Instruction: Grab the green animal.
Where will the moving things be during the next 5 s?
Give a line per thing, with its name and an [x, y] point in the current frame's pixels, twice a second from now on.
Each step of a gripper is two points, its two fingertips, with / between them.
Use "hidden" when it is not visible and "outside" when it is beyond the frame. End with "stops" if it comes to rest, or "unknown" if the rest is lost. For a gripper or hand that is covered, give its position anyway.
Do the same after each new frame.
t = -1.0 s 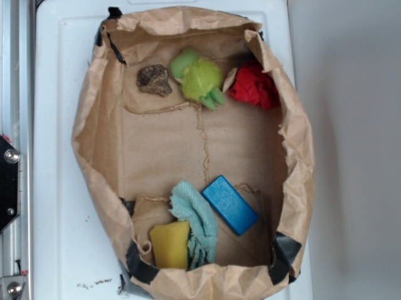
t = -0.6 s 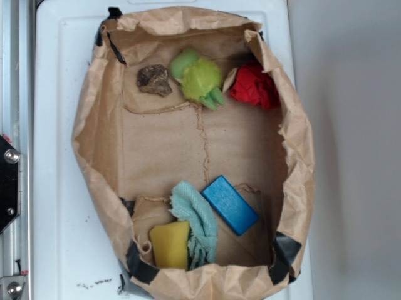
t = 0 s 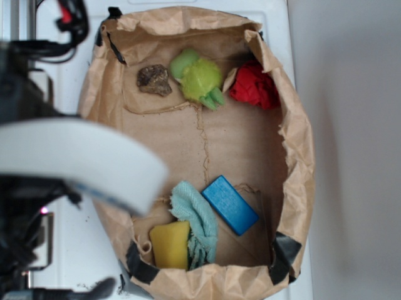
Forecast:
black robot gripper: outside [135, 184]/[160, 100] [175, 164]/[199, 91] [177, 159]/[200, 88] [179, 154]/[200, 86] [179, 150]/[201, 85] [174, 149]/[201, 86] [172, 126]/[201, 65] [185, 115]/[211, 54] [193, 113]/[217, 52] [195, 116]/[216, 55]

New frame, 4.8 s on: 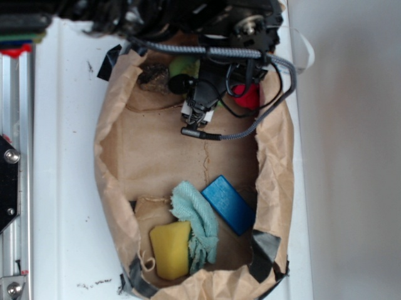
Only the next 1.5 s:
green plush animal: [197, 78] [196, 81] [189, 83] [189, 83]
black robot gripper: [197, 114]/[218, 52] [191, 119]/[212, 58] [184, 118]/[203, 61] [185, 114]/[199, 65]

